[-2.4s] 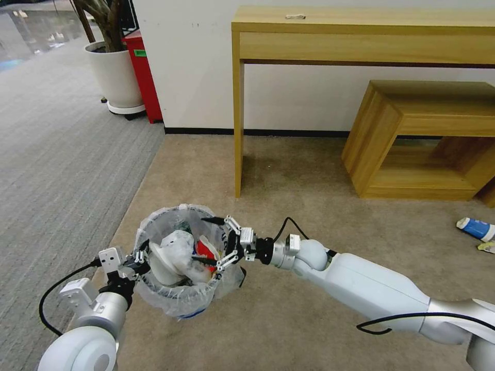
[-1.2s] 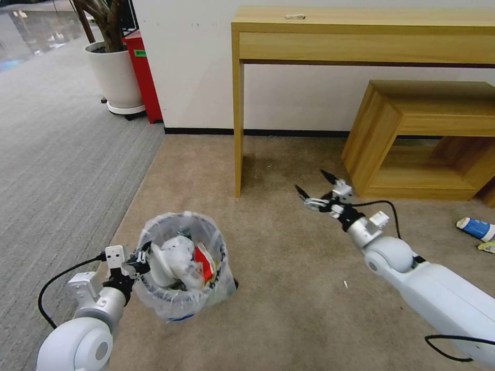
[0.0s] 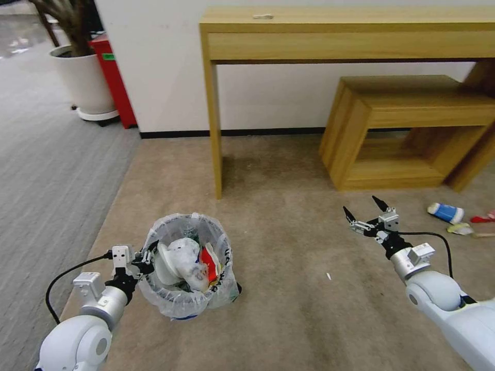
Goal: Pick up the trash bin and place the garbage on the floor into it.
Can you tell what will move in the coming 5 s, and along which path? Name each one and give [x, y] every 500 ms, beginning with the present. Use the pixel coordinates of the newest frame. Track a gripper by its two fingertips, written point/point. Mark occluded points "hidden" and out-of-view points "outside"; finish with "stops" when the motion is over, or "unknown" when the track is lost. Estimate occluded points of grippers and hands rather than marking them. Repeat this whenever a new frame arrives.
crushed orange can: hidden hidden hidden [355, 252] [353, 250] [347, 248] [337, 244] [334, 246] [336, 253] [344, 274] [353, 299]
light blue face mask: hidden [436, 266] [377, 233] [340, 219] [337, 218] [331, 216] [321, 213] [318, 215] [319, 221] [324, 238] [330, 257]
robot's right gripper: [374, 198]/[345, 208] [373, 199]/[344, 209] [369, 200]/[340, 210] [367, 200]/[339, 211] [367, 202]/[338, 212] [373, 204]/[344, 214] [372, 205]/[342, 215] stops

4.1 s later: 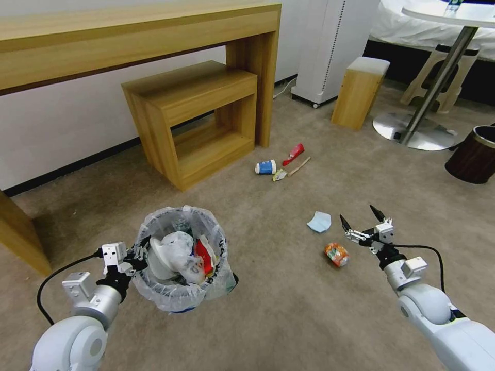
trash bin with plastic liner: [184, 259] [184, 259] [184, 259] [183, 260] [181, 261] [177, 262] [175, 264] stops
crushed orange can: [336, 254] [345, 279] [354, 304] [360, 319] stops
light blue face mask: [319, 222] [325, 241] [331, 261] [335, 273] stops
robot's left gripper: [149, 238]/[150, 238] [149, 238]/[150, 238] [149, 237]/[149, 237] [148, 238]/[149, 238] [146, 240]/[147, 240] [141, 244]/[142, 244] [140, 246]/[141, 246] stops
robot's right gripper: [371, 207]/[341, 216] [370, 207]/[340, 217] [369, 207]/[340, 217] [369, 208]/[339, 218] [372, 219]/[346, 235] [385, 220]/[359, 234] [388, 241]/[362, 258] [396, 271]/[371, 288] [410, 301]/[386, 319] [387, 312]/[365, 330] [373, 321]/[353, 339]

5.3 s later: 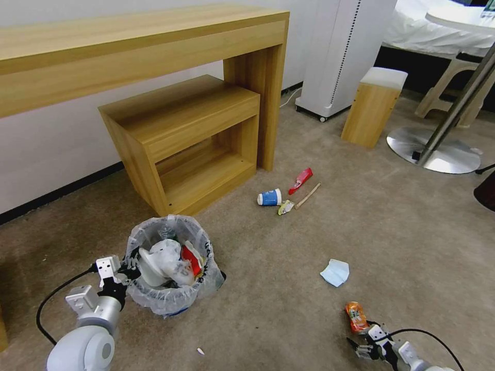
trash bin with plastic liner: [174, 265] [176, 266] [177, 267] [181, 267] [187, 266] [193, 264] stops
crushed orange can: [357, 318] [349, 297] [341, 276] [324, 257] [300, 239] [277, 222] [251, 216] [235, 230] [223, 239] [216, 250] [214, 254]
robot's left gripper: [137, 249]/[138, 248] [138, 249]/[138, 249] [140, 250]/[141, 250] [143, 252]/[144, 252] [150, 250]/[150, 249] [159, 246]/[159, 246] [162, 244]/[163, 244] [162, 244]/[163, 243] [162, 243]/[163, 242] [163, 242]/[164, 242] [161, 245]/[161, 245]
robot's right gripper: [367, 322]/[348, 339] [362, 319]/[353, 327] [352, 304]/[347, 308] [319, 249]/[314, 254] [284, 224]/[281, 232] [277, 230]/[274, 238] [249, 227]/[246, 234] [233, 242]/[230, 249] [225, 246]/[222, 252] [228, 246]/[219, 265] [264, 202]/[246, 224]

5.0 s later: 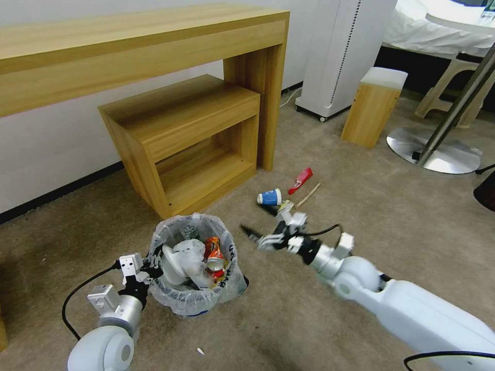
light blue face mask: [335, 273] [335, 273] [335, 273] [335, 273] [335, 273] [335, 273] [336, 272] [331, 265] [294, 247] [263, 240] [237, 237]
robot's right gripper: [264, 202]/[246, 224] [326, 208]/[302, 222] [348, 255]/[325, 270] [358, 273]/[337, 289] [360, 272]/[340, 287] [348, 273]/[333, 287] [346, 277]/[340, 282] [339, 277]/[339, 277] [302, 253]/[302, 253] [272, 250]/[272, 251] [245, 251]/[245, 252]

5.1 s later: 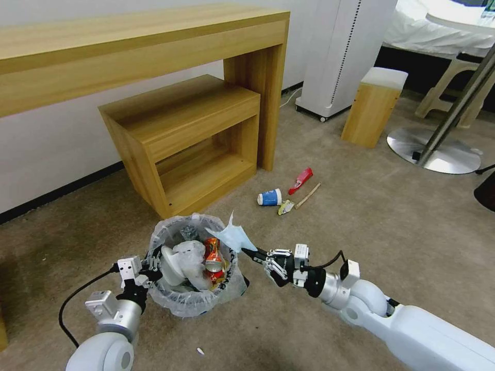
light blue face mask: [232, 236] [224, 242] [225, 257] [221, 264] [219, 266] [215, 267] [213, 267] stops
robot's right gripper: [244, 249]/[244, 249] [237, 254]/[237, 254] [237, 274]/[237, 274] [238, 263]/[233, 273] [251, 241]/[236, 264] [283, 207]/[262, 223] [324, 200]/[300, 209] [336, 203]/[310, 212] [347, 201]/[320, 212] [350, 202]/[323, 212] [352, 202]/[324, 213]

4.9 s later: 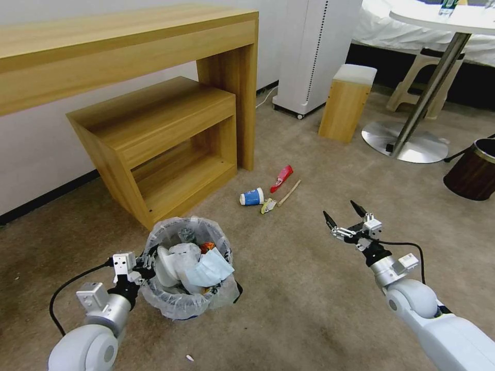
trash bin with plastic liner: [190, 267] [189, 267] [188, 266] [189, 267] [194, 273] [200, 283] [198, 281] [197, 282] [198, 283] [202, 283] [203, 283]
crushed orange can: [208, 258] [207, 258] [206, 257] [208, 258] [214, 264] [222, 273] [221, 273] [219, 273] [221, 273] stops
light blue face mask: [210, 268] [208, 269] [206, 269] [206, 271] [211, 276] [217, 283] [215, 281] [212, 281] [214, 282] [217, 283] [218, 284]
robot's left gripper: [156, 246]/[157, 246] [154, 245]/[155, 245] [154, 245]/[155, 245] [153, 243]/[154, 243] [165, 246]/[165, 246] [167, 254]/[168, 254] [166, 254]/[166, 254] [166, 255]/[166, 255] [168, 257]/[168, 257] stops
robot's right gripper: [352, 202]/[325, 213] [355, 205]/[327, 215] [356, 204]/[328, 215] [353, 203]/[325, 214] [350, 203]/[323, 214] [348, 203]/[321, 215] [344, 204]/[318, 216] [336, 220]/[313, 233] [351, 252]/[324, 256] [326, 266]/[303, 267] [315, 272]/[291, 271]

